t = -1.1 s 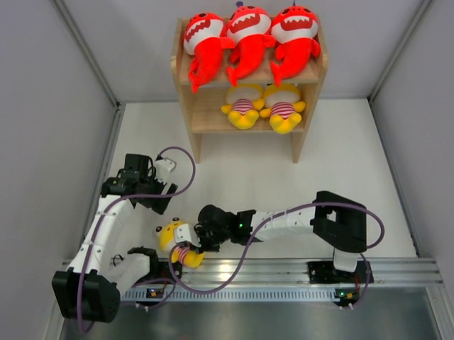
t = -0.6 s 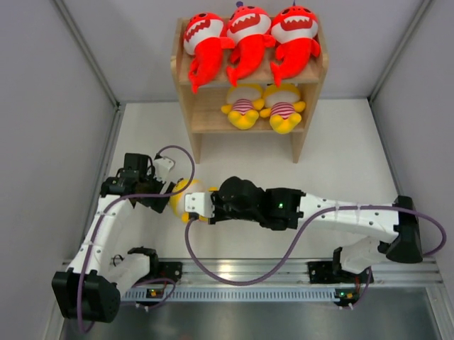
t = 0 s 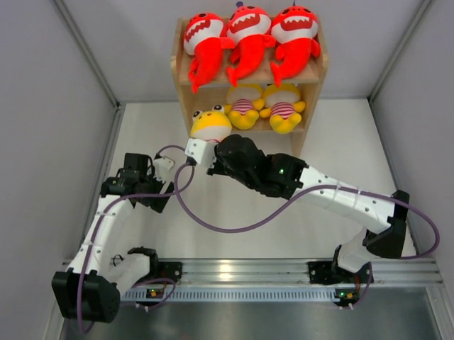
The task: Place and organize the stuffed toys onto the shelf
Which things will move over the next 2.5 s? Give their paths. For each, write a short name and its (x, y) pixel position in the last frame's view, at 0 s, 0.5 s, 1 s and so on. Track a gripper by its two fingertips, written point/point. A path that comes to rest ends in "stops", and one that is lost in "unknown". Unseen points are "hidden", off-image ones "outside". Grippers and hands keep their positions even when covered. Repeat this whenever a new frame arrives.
yellow plush toy in striped shirt: (211, 132) (208, 114) (209, 106) stops
robot's right gripper: (221, 151)/(221, 150) (217, 124)/(218, 124) (209, 117)/(209, 116) (210, 119)/(214, 110) (205, 146)/(217, 118) (258, 200)/(276, 182)

